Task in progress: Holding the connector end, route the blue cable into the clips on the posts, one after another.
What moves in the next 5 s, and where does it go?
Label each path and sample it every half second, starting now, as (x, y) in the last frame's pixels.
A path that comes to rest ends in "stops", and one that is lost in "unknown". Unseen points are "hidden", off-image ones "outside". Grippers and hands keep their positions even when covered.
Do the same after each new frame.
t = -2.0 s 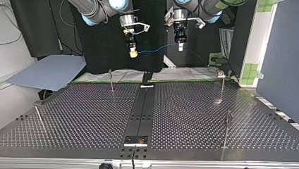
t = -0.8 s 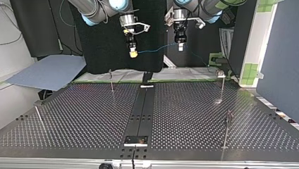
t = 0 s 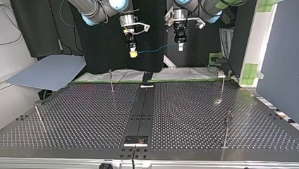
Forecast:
robot's right gripper: (134, 54) (134, 54) (134, 54) (134, 54) (134, 54) (134, 54) (134, 54) (134, 53) (134, 53) (133, 49) (133, 46)

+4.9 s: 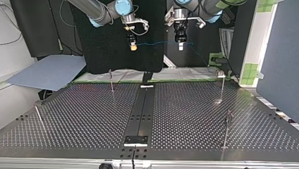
blue cable: (178, 42) (176, 38) (178, 42) (182, 50) (184, 53) (188, 58) (194, 64) (205, 72) (216, 78) (221, 83) (223, 86)
robot's left gripper: (180, 48) (179, 43) (184, 49) (198, 60) (203, 62) (205, 63) (211, 68) (225, 79) (235, 84) (230, 87) (224, 93)
robot's right gripper: (133, 46) (134, 50) (135, 60) (140, 68) (146, 71) (152, 78) (157, 80) (161, 83) (167, 84) (172, 83) (176, 82)

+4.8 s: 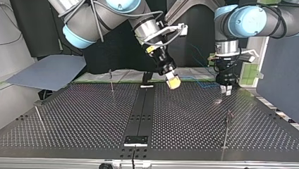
blue cable: (221, 85) (225, 88) (228, 90) (235, 93) (241, 98) (242, 102) (240, 103) (238, 104) (238, 105) (238, 107) (237, 111)
robot's left gripper: (226, 91) (227, 93) (235, 95) (251, 104) (259, 108) (255, 117) (251, 117) (246, 121) (250, 123) (250, 127) (249, 134)
robot's right gripper: (174, 82) (177, 82) (177, 84) (180, 91) (184, 96) (181, 98) (181, 99) (178, 104) (185, 105) (185, 112) (184, 115)

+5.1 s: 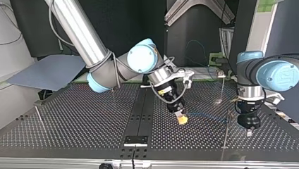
blue cable: (237, 113) (236, 113) (235, 113) (235, 113) (233, 111) (230, 109) (228, 107) stops
robot's left gripper: (248, 133) (250, 135) (248, 135) (251, 133) (247, 124) (243, 105) (249, 103) (236, 100) (237, 102) (238, 105) (238, 105)
robot's right gripper: (183, 116) (177, 121) (173, 122) (172, 121) (168, 122) stops

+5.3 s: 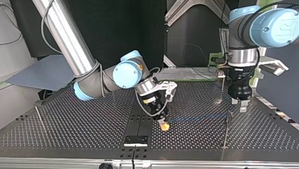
robot's left gripper: (238, 105) (239, 106) (231, 105) (216, 106) (211, 109) (209, 116) (205, 117) (208, 124) stops

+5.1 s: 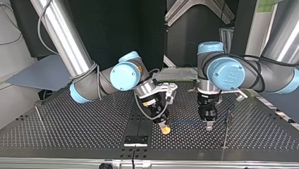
blue cable: (225, 108) (226, 109) (228, 109) (229, 109) (230, 110) (228, 110) (224, 108) (221, 107) (219, 106) (216, 105) (210, 103)
robot's left gripper: (206, 124) (207, 124) (207, 122) (198, 117) (190, 110) (183, 105) (177, 96) (168, 84) (162, 77) (157, 72) (151, 68)
robot's right gripper: (167, 126) (167, 126) (166, 126) (162, 121) (156, 112) (148, 101) (142, 92) (138, 85) (137, 77) (129, 72) (119, 68)

